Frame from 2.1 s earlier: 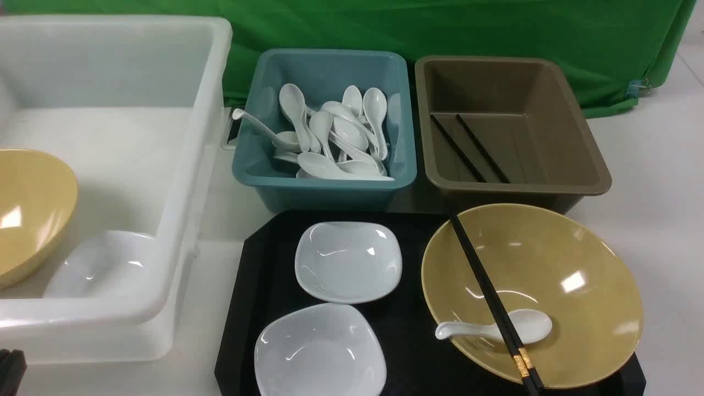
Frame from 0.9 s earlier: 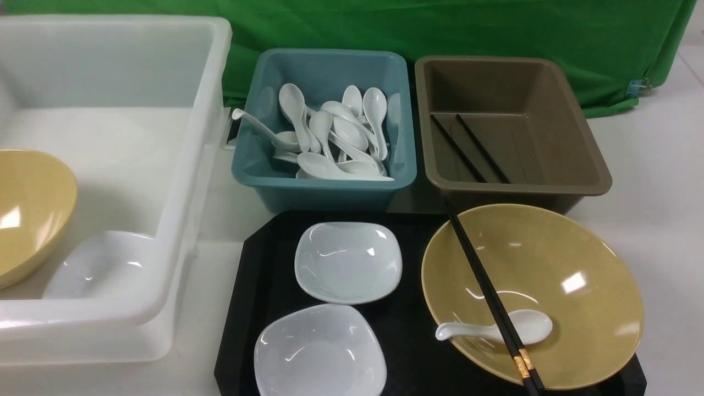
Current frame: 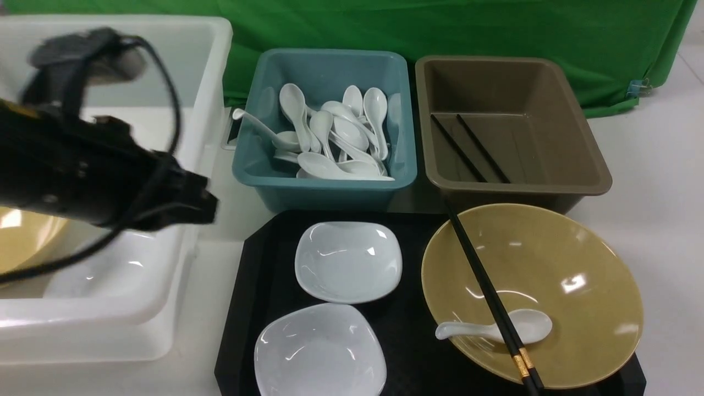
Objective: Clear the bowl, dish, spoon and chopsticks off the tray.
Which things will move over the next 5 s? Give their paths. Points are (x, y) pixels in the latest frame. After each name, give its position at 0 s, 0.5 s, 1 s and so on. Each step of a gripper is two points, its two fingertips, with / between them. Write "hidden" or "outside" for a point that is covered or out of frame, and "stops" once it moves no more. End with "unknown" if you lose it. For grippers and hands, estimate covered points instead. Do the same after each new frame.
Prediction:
black chopsticks: (493, 299) (493, 299) (507, 234) (525, 152) (533, 93) (503, 125) (479, 150) stops
white soup spoon: (499, 328) (499, 328) (499, 328) (499, 328) (499, 328) (499, 328) (499, 327) (494, 322) (489, 318) (475, 272) (437, 81)
robot's left gripper: (181, 192)/(183, 192) (367, 228)/(367, 228) (376, 203)/(377, 204) (377, 199)/(378, 200) outside (407, 123)/(407, 124) (400, 184)/(400, 184) (371, 254)/(371, 254) (364, 252)/(364, 252) (363, 252)/(364, 252) (315, 94)/(316, 94)
robot's right gripper: outside (556, 247)/(571, 244) (440, 276)/(476, 263) (457, 274)/(463, 271) (500, 17)/(508, 16) (481, 72)/(492, 70) (515, 125)/(520, 123) (470, 324)/(478, 296) (438, 317)/(448, 278) (442, 307)/(445, 295) (392, 84)/(401, 73)

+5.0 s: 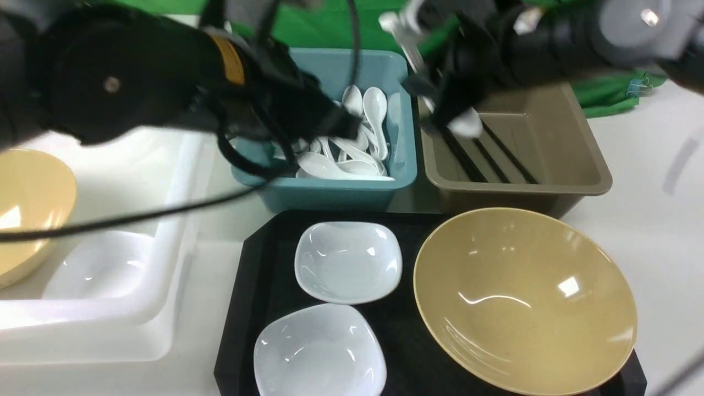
white soup spoon: (437, 81) (346, 128) hidden hidden (339, 150) hidden hidden hidden hidden hidden (339, 150)
large yellow bowl: (526, 300) (526, 300) (526, 300) (526, 300) (526, 300) (526, 300) (528, 302) (514, 274) (341, 107) (174, 157) (7, 207)
robot's left gripper: (315, 94)/(316, 94) (255, 87)/(255, 87) (374, 181)/(375, 181) (414, 229)/(428, 233) (289, 202)/(293, 203) (336, 197)/(341, 197) (413, 248)/(471, 259) (446, 259)/(448, 259) (220, 74)/(222, 74) outside outside
robot's right gripper: (392, 84)/(401, 73) (316, 66)/(341, 56) (481, 45)/(484, 43) (636, 166)/(637, 166) (448, 324)/(474, 286) (477, 296)/(501, 267) outside outside (563, 49)/(563, 49) (201, 43)/(201, 43) (196, 78)/(196, 78)

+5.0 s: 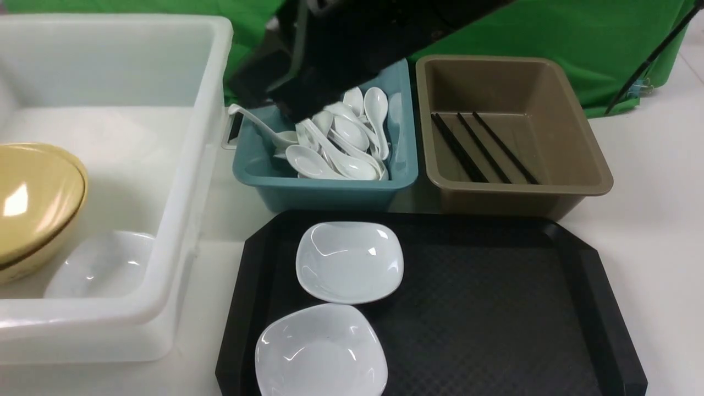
small white dish: (320, 354) (320, 354) (320, 354) (320, 354) (299, 337) (193, 249) (87, 161) (83, 232) (98, 261) (101, 269) (101, 271)
robot's left gripper: outside outside (326, 271)/(339, 279) (295, 289)/(320, 310) (300, 322)/(319, 336) (308, 285)/(310, 287) (25, 121)/(27, 121) (21, 237)/(24, 237) (23, 259)/(57, 257) outside/(14, 209) (267, 230)/(267, 230)
robot's right gripper: (196, 78)/(196, 78) (543, 15)/(543, 15) (605, 121)/(605, 121) (532, 229)/(533, 228) (516, 245)/(516, 245) (529, 199)/(529, 198) (372, 73)/(372, 73) (296, 101)/(296, 101) (263, 121)/(263, 120) (269, 133)/(269, 132) (476, 74)/(477, 72)

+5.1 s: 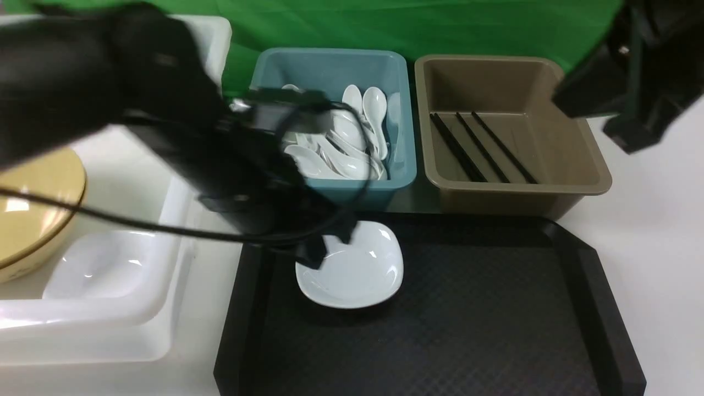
small white dish: (350, 265) (350, 265) (351, 265) (324, 215) (192, 204) (86, 234) (103, 260) (101, 262) (100, 264) stops
robot's left gripper: (313, 238)/(315, 239) (305, 240)/(346, 247) (307, 252)/(344, 256) (310, 224)/(313, 224) (40, 143)/(43, 142) (17, 249)/(19, 249) (33, 262)/(77, 257) outside (37, 237)/(38, 237) (22, 273)/(22, 273) (47, 137)/(48, 137)
robot's right gripper: (515, 83)/(516, 81) (542, 83)/(543, 82) (520, 94)/(520, 93) (512, 97)/(513, 96) (327, 60)/(327, 59) (160, 81)/(161, 81) (145, 106)/(145, 106) (176, 80)/(177, 79) outside outside outside

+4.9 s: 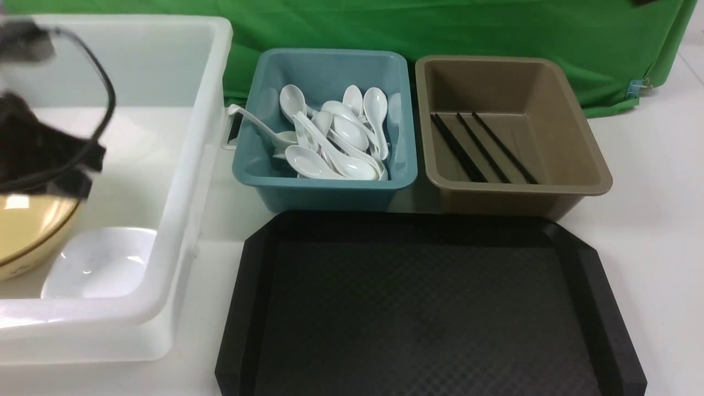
robot's left gripper: (61, 191)/(61, 191) outside outside outside outside outside outside stops

